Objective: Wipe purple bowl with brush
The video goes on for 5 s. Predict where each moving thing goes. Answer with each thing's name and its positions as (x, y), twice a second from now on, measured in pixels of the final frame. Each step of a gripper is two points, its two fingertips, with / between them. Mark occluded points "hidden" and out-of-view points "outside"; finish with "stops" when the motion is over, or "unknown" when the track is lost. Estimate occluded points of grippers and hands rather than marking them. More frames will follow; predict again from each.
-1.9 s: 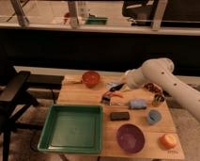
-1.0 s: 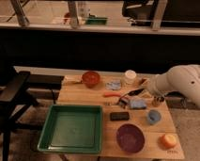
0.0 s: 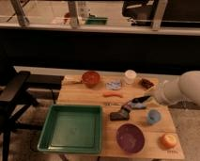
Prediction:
black-handled dish brush: (134, 105) (146, 113) (150, 119) (150, 124) (151, 127) (154, 129) (154, 136) (150, 140) (150, 140) (150, 140) (149, 136)
robot's right gripper: (146, 96)/(146, 95) (158, 106)/(159, 105) (165, 114)/(165, 112) (164, 118)/(164, 116) (164, 122)/(164, 120) (167, 123)/(167, 121) (170, 132)/(170, 130) (161, 135)/(162, 133) (162, 136)/(162, 134) (161, 135)/(161, 134) (159, 131)/(160, 129)

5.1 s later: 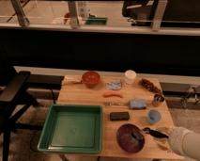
black-handled dish brush: (149, 136) (144, 131) (138, 129) (137, 132) (138, 137) (139, 141) (146, 144) (144, 131) (139, 122) (133, 119) (129, 121)
purple bowl: (131, 138) (131, 138) (130, 138) (129, 137) (128, 137) (127, 137) (125, 141) (124, 137) (124, 135) stops
robot's right gripper: (159, 130)/(159, 129) (154, 125)/(154, 123) (147, 122)/(147, 121) (144, 123)/(144, 122) (145, 130)/(145, 128) (147, 135)/(147, 133) (157, 138)/(157, 136) (155, 126)/(155, 124) (146, 115)/(146, 113) (140, 113)/(141, 111) (135, 114)/(136, 112)

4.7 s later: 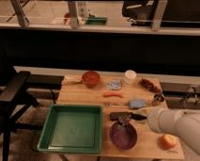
black-handled dish brush: (131, 119) (127, 122) (124, 125) (124, 129) (124, 134) (128, 137) (132, 137) (133, 133) (131, 126) (128, 123) (125, 122)
robot's right gripper: (138, 113)/(139, 112) (134, 114)/(134, 113) (131, 117)/(131, 116) (133, 122)/(133, 120) (132, 127)/(132, 125) (135, 131)/(135, 129) (141, 131)/(141, 129) (141, 125)/(141, 123) (137, 119)/(137, 117) (134, 116)/(134, 114) (130, 114)/(130, 112)

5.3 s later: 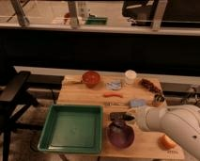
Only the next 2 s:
black-handled dish brush: (123, 121) (120, 123) (120, 127) (123, 131) (124, 132)
robot's right gripper: (128, 114)/(128, 113) (125, 116)/(125, 114) (126, 119)/(126, 117) (129, 122)/(129, 120) (129, 122)/(129, 121)

